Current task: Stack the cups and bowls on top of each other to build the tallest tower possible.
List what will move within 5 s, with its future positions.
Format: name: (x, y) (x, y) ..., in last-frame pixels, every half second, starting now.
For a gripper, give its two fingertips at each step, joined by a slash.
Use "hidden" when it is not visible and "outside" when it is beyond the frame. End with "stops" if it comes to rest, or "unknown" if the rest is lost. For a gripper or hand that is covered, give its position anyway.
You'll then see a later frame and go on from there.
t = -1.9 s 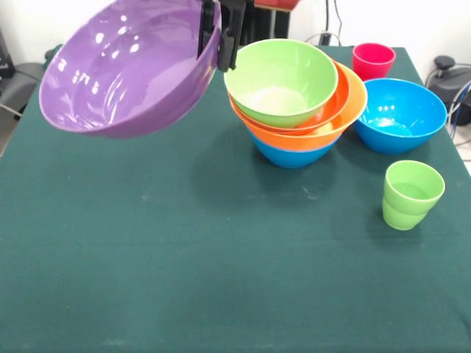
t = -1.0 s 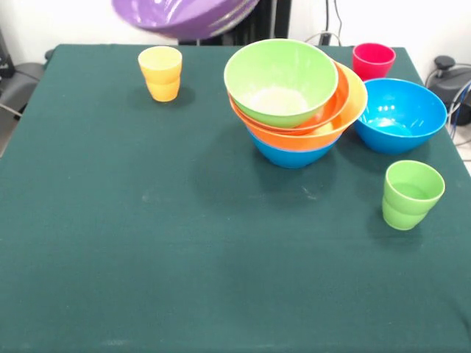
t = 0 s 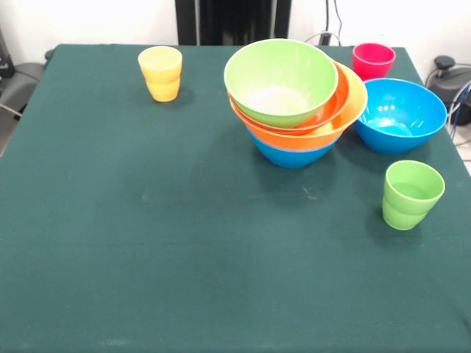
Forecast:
purple bowl: hidden hidden hidden hidden hidden (272, 2) (276, 5) (276, 9) (274, 24) (271, 35) (279, 34)
green bowl: (281, 84) (281, 84) (281, 84) (281, 84) (281, 84) (281, 84) (281, 84) (281, 84) (276, 80) (274, 75) (274, 76)
red and black gripper: outside outside outside outside outside outside (325, 0)/(340, 4) (323, 2)/(338, 9) (315, 21)/(329, 28) (310, 37)/(323, 45) (319, 35)/(331, 41)

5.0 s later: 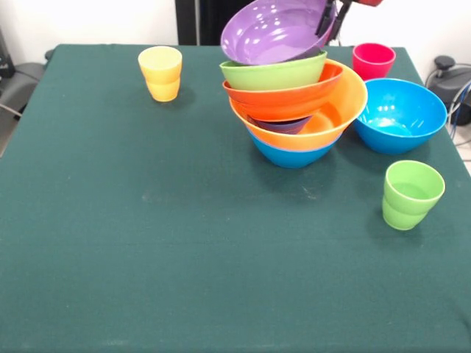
purple bowl: (279, 34) (300, 12) (299, 5) (293, 3) (286, 4) (285, 9) (284, 18) (283, 27) (282, 33) (283, 36) (283, 43)
red and black gripper: (319, 35)/(331, 41) (341, 8)/(356, 14) outside outside outside (327, 5)/(341, 13) (325, 17)/(339, 25) (322, 27)/(336, 35) (321, 35)/(335, 43) (323, 41)/(336, 49) (324, 49)/(337, 58)

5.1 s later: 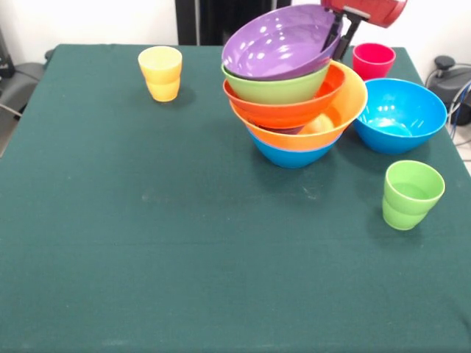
purple bowl: (283, 46) (283, 54) (283, 54) (283, 54) (292, 58) stops
red and black gripper: (323, 51)/(336, 60) (315, 60)/(353, 72) (320, 61)/(358, 74) (322, 62)/(362, 76) (338, 59)/(380, 72) (369, 51)/(416, 65) (391, 47)/(439, 63) (400, 53)/(450, 69) (395, 68)/(441, 84) (396, 72)/(440, 89) (421, 80)/(461, 98)

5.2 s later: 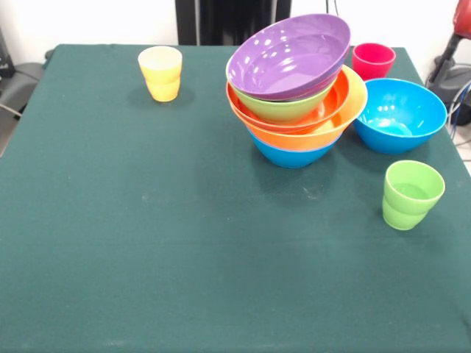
red and black gripper: (432, 83)/(470, 102) (430, 98)/(469, 117) (420, 108)/(459, 125) (414, 113)/(453, 129) (410, 121)/(449, 136) (404, 125)/(443, 141) (402, 125)/(441, 141) (401, 128)/(438, 144) (398, 130)/(432, 146) (397, 127)/(429, 144) (396, 132)/(430, 148)

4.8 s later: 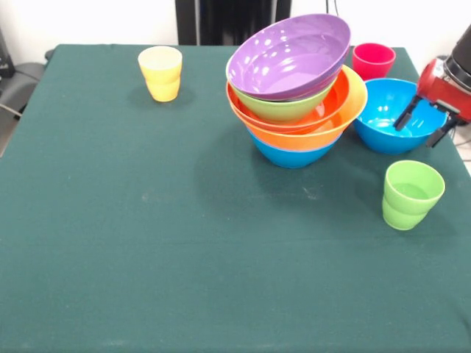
blue bowl: (400, 116) (400, 116) (397, 113) (392, 116) (393, 118) (413, 98) (433, 65) (424, 51) (412, 44) (404, 38) (394, 35)
red and black gripper: (397, 129)/(431, 146) (396, 135)/(429, 152) (395, 137)/(423, 157) (402, 138)/(419, 152) (414, 134)/(424, 147) (443, 106)/(453, 119) outside outside (440, 53)/(453, 65) (431, 49)/(444, 62) (420, 45)/(433, 57)

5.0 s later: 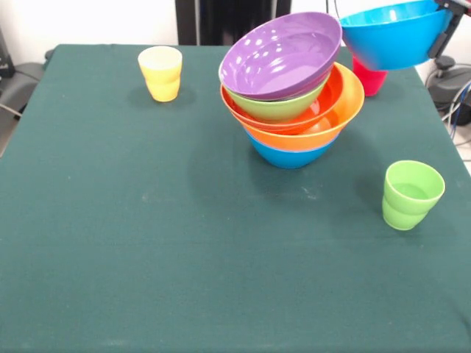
purple bowl: (281, 57) (273, 57) (271, 58) (271, 59) (271, 60) (271, 60) (270, 60) (269, 61) (269, 62) stops
blue bowl: (394, 35) (383, 38) (381, 41) (381, 41) (381, 42) (381, 42) (380, 46) (380, 49) (380, 53) (391, 56) (401, 53)
red and black gripper: (420, 45)/(433, 57) (409, 49)/(422, 62) (407, 52)/(420, 64) (406, 53)/(419, 66) (407, 54)/(419, 66) (407, 54)/(419, 67) (405, 58)/(417, 70) (405, 61)/(417, 73) (407, 66)/(420, 79) (419, 68)/(432, 81) (429, 64)/(443, 77)

